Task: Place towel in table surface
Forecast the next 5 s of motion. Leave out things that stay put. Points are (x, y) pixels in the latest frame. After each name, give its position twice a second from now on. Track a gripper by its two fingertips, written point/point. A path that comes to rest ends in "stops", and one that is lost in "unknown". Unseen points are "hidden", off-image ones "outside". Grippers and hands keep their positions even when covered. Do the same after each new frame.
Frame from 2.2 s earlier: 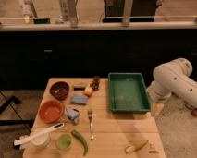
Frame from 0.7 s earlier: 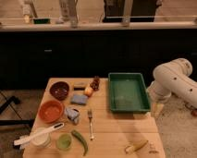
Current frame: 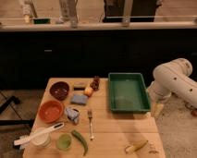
robot's right gripper: (152, 115)/(147, 93) (152, 115)/(147, 93) (138, 113)/(134, 90) (130, 113)/(127, 89) (130, 113)/(126, 90) (119, 114)/(107, 92) (103, 115)/(87, 97) (103, 114)/(87, 97) (100, 113)/(83, 97) (87, 112)/(65, 104) (80, 114)/(57, 109)

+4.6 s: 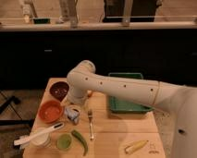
blue-gray towel: (72, 115) (72, 115) (72, 115) (68, 114) (65, 114) (66, 113) (68, 113) (69, 113) (68, 111) (65, 108) (66, 103)
robot's right gripper: (85, 113)/(63, 106) (79, 115)/(57, 109) (79, 115)/(58, 108) (77, 115)/(60, 110) (70, 114)/(66, 113) (70, 113)/(68, 112) (73, 113)/(71, 112) (73, 112)/(71, 111) (73, 110)/(71, 109) (72, 105)/(70, 104) (72, 101)/(70, 101)

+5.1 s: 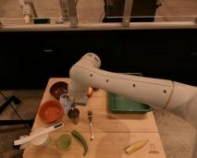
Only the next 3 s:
blue-gray towel: (67, 103) (85, 99) (93, 104) (98, 114) (101, 122) (100, 126) (100, 127)
robot's right gripper: (74, 101)/(72, 100) (91, 99)/(89, 98) (100, 103)/(98, 102) (105, 113)/(103, 112) (108, 123)/(106, 121) (106, 126)/(104, 125) (108, 130)/(101, 123)

